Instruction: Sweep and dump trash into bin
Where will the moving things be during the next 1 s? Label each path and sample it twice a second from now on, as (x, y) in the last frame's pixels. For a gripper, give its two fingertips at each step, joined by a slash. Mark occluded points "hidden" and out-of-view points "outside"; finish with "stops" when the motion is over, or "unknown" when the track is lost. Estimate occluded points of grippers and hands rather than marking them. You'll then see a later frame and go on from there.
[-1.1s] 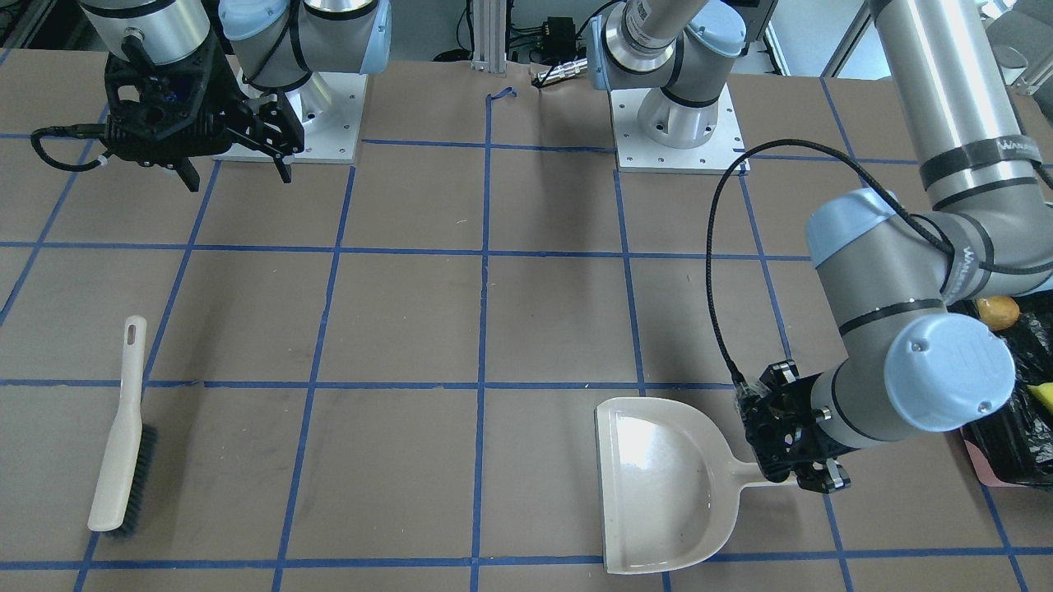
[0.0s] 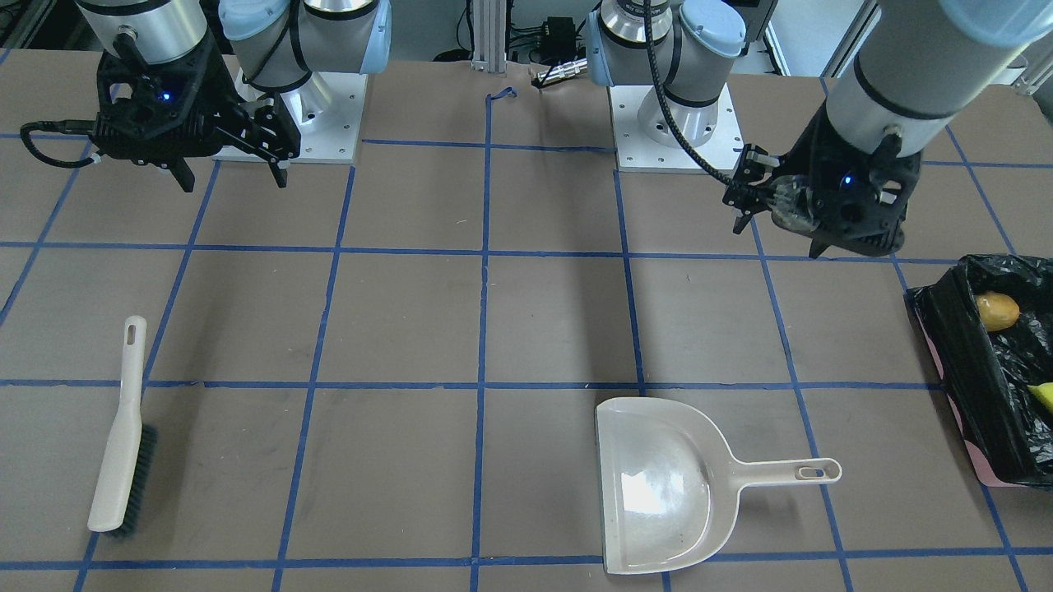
robot's left gripper: (807, 250)/(738, 227) (800, 209)/(730, 193) (780, 209)/(702, 197)

